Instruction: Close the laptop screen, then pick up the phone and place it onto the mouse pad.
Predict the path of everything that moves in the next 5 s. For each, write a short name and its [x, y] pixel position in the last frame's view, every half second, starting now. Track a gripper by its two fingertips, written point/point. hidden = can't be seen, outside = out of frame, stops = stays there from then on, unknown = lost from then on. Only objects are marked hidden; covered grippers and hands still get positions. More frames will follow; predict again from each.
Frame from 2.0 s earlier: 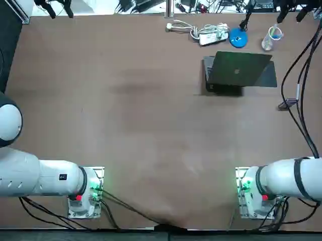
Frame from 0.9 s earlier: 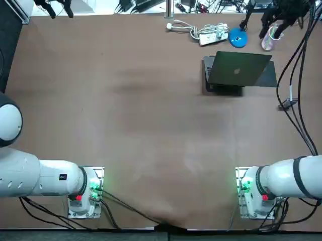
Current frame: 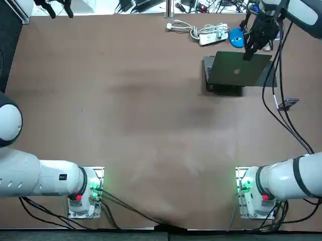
dark gray laptop: [236, 69] [236, 67] [234, 64] [231, 64] [228, 70] stops
right gripper: [245, 59]/[249, 60] [241, 56]/[245, 57] [235, 55]/[239, 56] [232, 63]/[234, 64] [230, 63]/[233, 63] [247, 57]/[251, 58] [271, 58]/[274, 58] [288, 66]/[290, 67] [294, 72]/[296, 80] [296, 78]/[297, 92] [293, 88]/[295, 102]

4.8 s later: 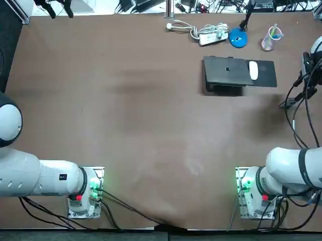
small lavender phone: [290, 103] [290, 103] [290, 103] [290, 102] [287, 83] [277, 63] [270, 58] [267, 59] [265, 60] stops
right gripper: [294, 85]/[296, 100] [291, 93]/[293, 107] [289, 97]/[289, 107] [287, 99]/[287, 106] [285, 80]/[285, 87] [275, 61]/[277, 67] [269, 57]/[270, 63] [266, 58]/[267, 64] [263, 59]/[265, 64] stops

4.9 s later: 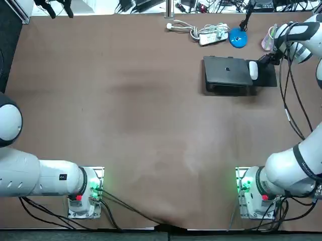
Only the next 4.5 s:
small lavender phone: [265, 62] [265, 65] [265, 69] stops
right gripper: [262, 59]/[265, 66] [267, 57]/[268, 68] [272, 56]/[271, 70] [278, 44]/[275, 57] [284, 32]/[279, 44] [287, 23]/[284, 32] [283, 20]/[287, 25] [280, 16]/[291, 17] [277, 17]/[295, 15] [277, 26]/[296, 23]

